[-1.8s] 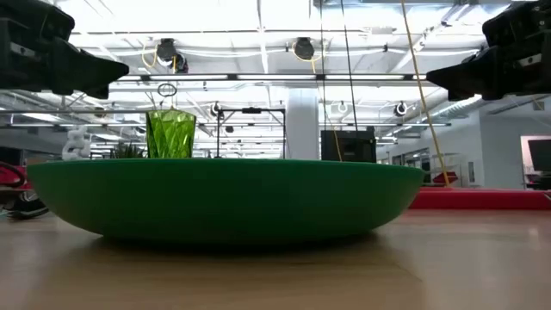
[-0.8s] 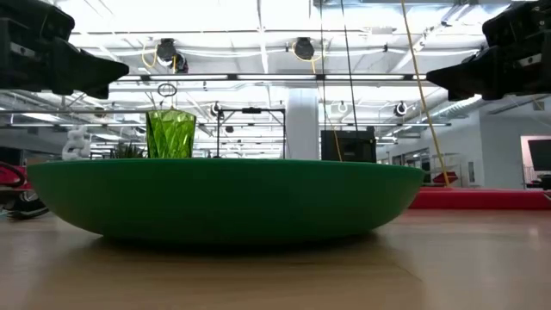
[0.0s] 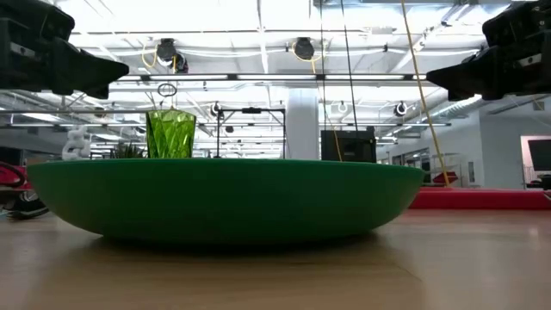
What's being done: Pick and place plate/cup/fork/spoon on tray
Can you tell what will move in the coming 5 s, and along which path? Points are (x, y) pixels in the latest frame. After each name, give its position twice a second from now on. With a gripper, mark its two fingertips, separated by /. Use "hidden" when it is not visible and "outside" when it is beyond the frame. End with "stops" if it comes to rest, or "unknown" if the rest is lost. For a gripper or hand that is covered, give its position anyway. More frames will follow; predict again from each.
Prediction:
robot's left gripper: (127, 70)/(125, 69) (127, 70)/(125, 69) (127, 68)/(125, 67) (127, 59)/(125, 57) (121, 9)/(119, 6) outside outside outside (193, 46)/(190, 40) (184, 91)/(181, 92) (177, 115)/(173, 117)
robot's right gripper: (430, 86)/(430, 86) (430, 86)/(430, 86) (430, 86)/(430, 86) (430, 86)/(430, 86) (430, 86)/(430, 86) (430, 85)/(430, 85) (429, 75)/(429, 75) stops

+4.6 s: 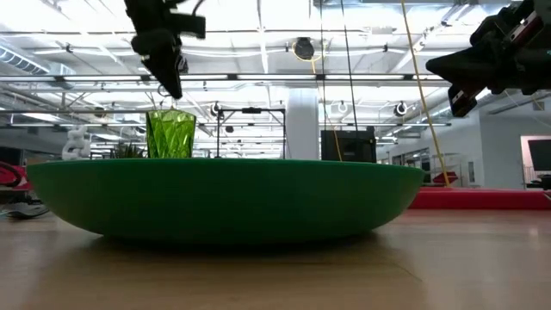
green translucent cup: (171, 157) (171, 157) (171, 157) (175, 157) (208, 106) (239, 60) (264, 34) (292, 67) (300, 113) (292, 139) (289, 156)
robot's left gripper: (181, 97)/(179, 99) (175, 119)/(170, 121) (175, 128)/(170, 130) (172, 129)/(172, 129) (197, 96)/(197, 96) (234, 34)/(234, 34) (257, 9)/(257, 9) (293, 39)/(293, 39) (291, 100)/(291, 100) (286, 117)/(286, 118) (285, 132)/(284, 133)

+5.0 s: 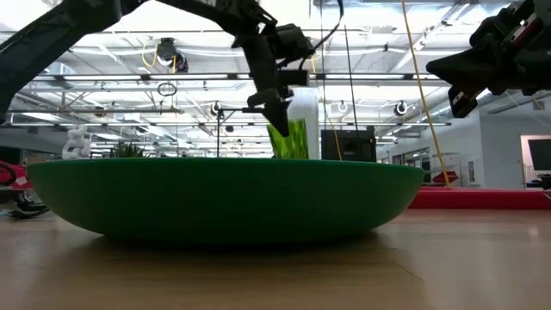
robot's left gripper: (285, 132)/(284, 133) (286, 136)/(284, 138) (292, 132)/(291, 135) (293, 102)/(294, 106) (292, 56)/(292, 54) (301, 29)/(302, 27) (285, 88)/(286, 89) (237, 72)/(237, 70) (224, 76)/(224, 73) (231, 68)/(230, 65) (232, 66)/(232, 63)
robot's right gripper: (429, 77)/(429, 77) (429, 79)/(429, 79) (429, 79)/(429, 79) (429, 75)/(429, 75) (434, 78)/(434, 78) (444, 53)/(444, 53) (444, 39)/(444, 39) (429, 56)/(406, 68) (451, 58)/(381, 87) (446, 55)/(364, 86) (441, 163)/(383, 163)

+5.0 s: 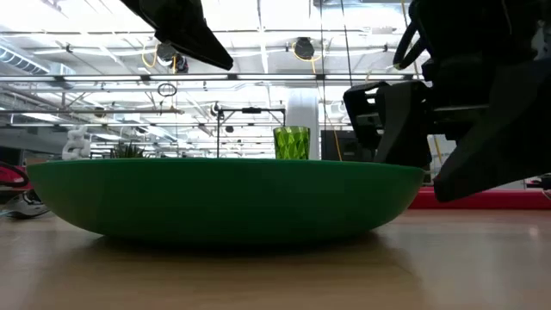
dark green plate: (226, 199) (262, 178) (267, 184) (291, 146) (309, 121) (321, 114) (334, 117) (355, 147) (371, 155) (383, 165) (385, 174)
robot's left gripper: (232, 66)/(232, 63) (235, 62)/(236, 58) (236, 61)/(236, 58) (236, 61)/(236, 58) (234, 59)/(235, 53) (228, 47)/(228, 37) (224, 41)/(223, 29) (224, 41)/(223, 29) (224, 41)/(223, 29) (224, 41)/(223, 29) (227, 36)/(226, 24)
robot's right gripper: (441, 163)/(383, 163) (439, 207)/(415, 204) (425, 201)/(424, 201) (430, 172)/(429, 172) (421, 61)/(421, 61) (406, 52)/(406, 52) (385, 98)/(385, 98) (382, 135)/(382, 135) (382, 149)/(382, 149) (380, 156)/(380, 156) (368, 164)/(368, 164)

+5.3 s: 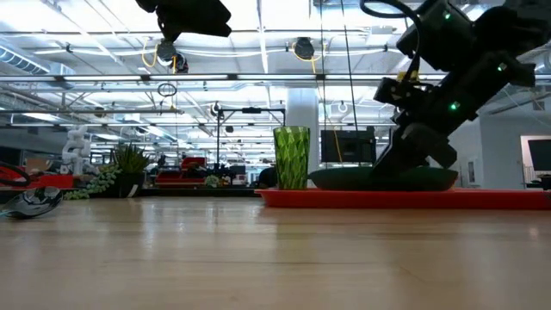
dark green plate: (383, 179) (383, 183) (383, 187) (383, 187) (383, 187) (383, 187) (380, 187) (371, 187) (359, 188) stops
robot's left gripper: (230, 32)/(229, 19) (233, 26)/(232, 13) (237, 20)/(236, 5) (237, 19)/(236, 5) (238, 18)/(237, 4) (240, 13)/outside (242, 9)/outside (243, 10)/outside (243, 10)/outside (243, 15)/outside (251, 23)/(250, 7)
robot's right gripper: (372, 174)/(372, 174) (367, 172)/(367, 171) (364, 162)/(364, 161) (399, 149)/(399, 149) (443, 149)/(444, 149) (463, 157)/(464, 156) (460, 180)/(461, 180) (439, 181)/(441, 180) (439, 160)/(439, 160) (480, 148)/(481, 149) outside

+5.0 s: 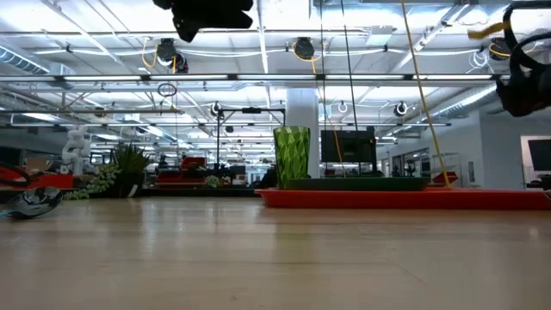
metal fork: (548, 196) (548, 196) (548, 196) (548, 197) (546, 199) (546, 200) (546, 200) (548, 198) (544, 201) (531, 209) (525, 211)
robot's left gripper: (251, 23)/(250, 7) (252, 21)/(251, 6) (253, 22)/(252, 7) (254, 19)/(254, 4) (255, 18)/(254, 3) (256, 15)/outside (258, 11)/outside (258, 11)/outside (259, 12)/outside (260, 8)/outside (259, 6)/outside

